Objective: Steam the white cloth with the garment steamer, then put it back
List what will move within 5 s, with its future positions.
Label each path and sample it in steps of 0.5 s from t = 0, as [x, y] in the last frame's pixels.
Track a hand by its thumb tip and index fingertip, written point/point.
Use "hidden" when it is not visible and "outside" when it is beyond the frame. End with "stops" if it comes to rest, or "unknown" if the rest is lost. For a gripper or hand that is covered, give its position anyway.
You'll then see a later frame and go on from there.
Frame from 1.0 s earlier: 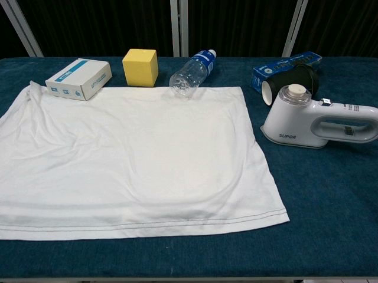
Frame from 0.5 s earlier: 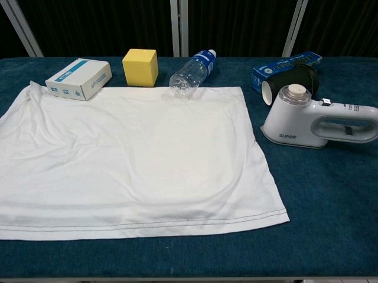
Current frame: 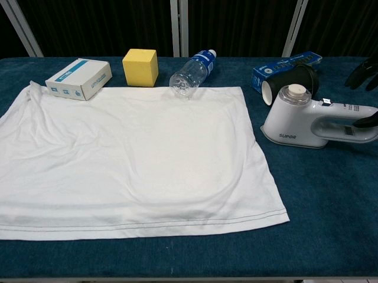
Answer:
white garment steamer: [314, 119] [314, 119] [314, 119] [314, 119] [315, 121] [313, 121] [304, 109] [281, 88] [252, 92] [220, 122] [210, 144]
left robot hand: outside outside outside outside outside outside outside [40, 159]/[71, 123] [59, 165]/[84, 140] [65, 169]/[88, 145] [64, 170]/[88, 146]
right robot hand: [353, 124]/[346, 85] [341, 130]/[338, 99] [333, 135]/[333, 107] [325, 140]/[335, 127] [320, 145]/[331, 129] [312, 142]/[325, 129] [304, 127]/[315, 115] [282, 105]/[292, 91] [255, 108]/[264, 93] [223, 135]/[229, 122] [217, 156]/[222, 142]

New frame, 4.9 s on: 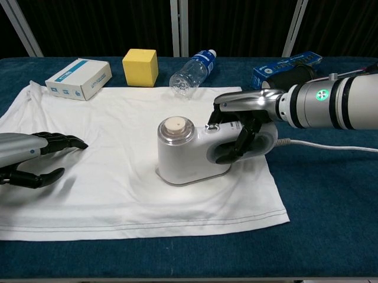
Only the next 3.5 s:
white garment steamer: [210, 150] [213, 121] [216, 114] [227, 141] [258, 159] [313, 110] [322, 124] [322, 124]
left robot hand: [64, 170]/[87, 146] [65, 169]/[89, 145] [66, 169]/[89, 145] [67, 170]/[90, 146] [60, 160]/[83, 136] [24, 123]/[47, 99] outside outside
right robot hand: [216, 162]/[221, 147] [218, 135]/[224, 122] [220, 128]/[226, 116] [233, 154]/[237, 141] [269, 173]/[271, 157] [324, 128]/[329, 114] [344, 144]/[338, 116] [361, 133]/[334, 73]

